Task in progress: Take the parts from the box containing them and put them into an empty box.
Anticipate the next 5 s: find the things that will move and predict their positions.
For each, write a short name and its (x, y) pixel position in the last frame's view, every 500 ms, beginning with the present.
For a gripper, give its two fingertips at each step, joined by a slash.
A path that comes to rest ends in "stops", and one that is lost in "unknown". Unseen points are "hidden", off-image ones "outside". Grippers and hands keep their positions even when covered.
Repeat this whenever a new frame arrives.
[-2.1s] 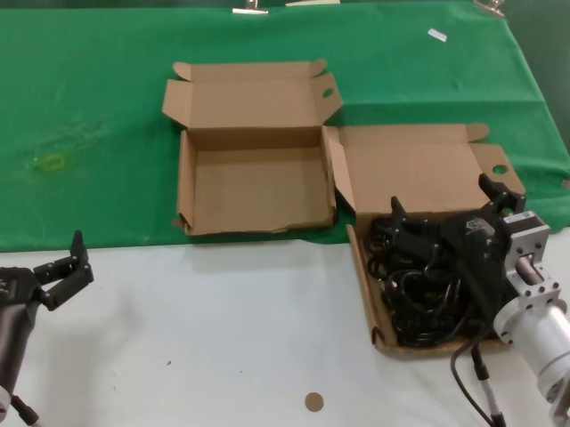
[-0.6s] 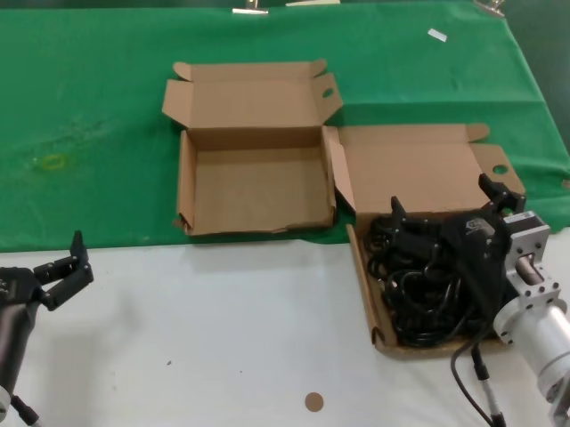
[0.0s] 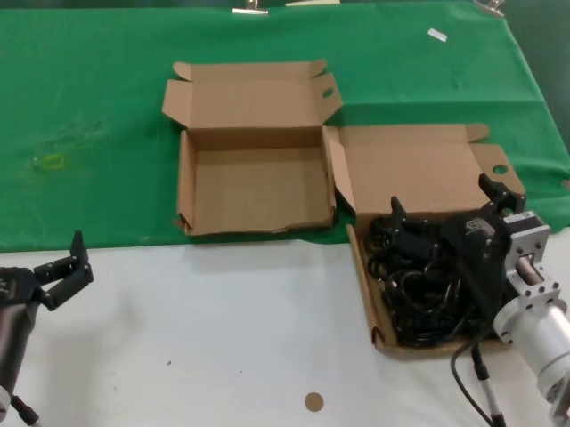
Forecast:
robot's left gripper: outside/(81, 232) outside/(81, 232) outside/(81, 232) outside/(81, 232) outside/(80, 231) outside/(74, 228) (7, 226)/(59, 223) (23, 222)/(45, 221) (31, 221)/(38, 221) stops
robot's right gripper: (398, 203)/(482, 181) (398, 203)/(482, 181) (398, 203)/(482, 181) (398, 203)/(482, 181) (398, 203)/(482, 181) (399, 207)/(484, 183) (416, 208)/(503, 175) (427, 221)/(503, 165) (452, 254)/(501, 174) (486, 299)/(505, 210) (483, 298)/(491, 223)

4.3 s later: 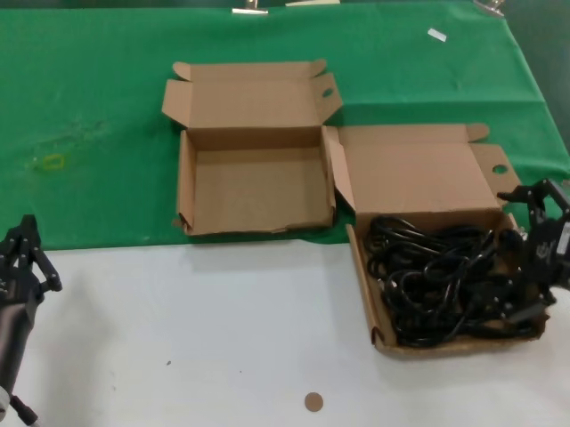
bundled black power cord: (443, 279) (443, 279) (443, 279) (441, 272) (440, 267) (427, 245) (370, 200) (292, 172) (260, 170) (257, 176) (255, 182)
robot's right gripper: (474, 284)/(503, 197) (489, 303)/(498, 220) (479, 294)/(484, 229) (471, 278)/(473, 250) (471, 268)/(471, 254) (468, 241)/(468, 233) (409, 186)/(410, 178) (324, 157)/(325, 149) (271, 161)/(272, 154) (271, 156)/(272, 147) (276, 163)/(279, 138)

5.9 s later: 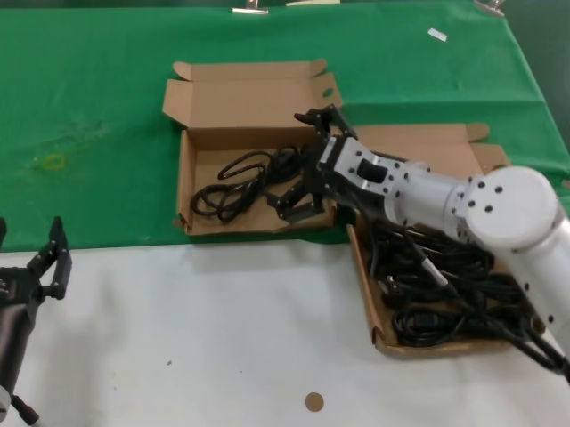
robot's left gripper: (15, 224)/(52, 221) outside/(67, 225) outside/(78, 230) stops
robot's right gripper: (266, 190)/(297, 122) (280, 191)/(333, 127) (314, 191)/(383, 141) (366, 196)/(446, 164) (400, 202)/(485, 180) stops

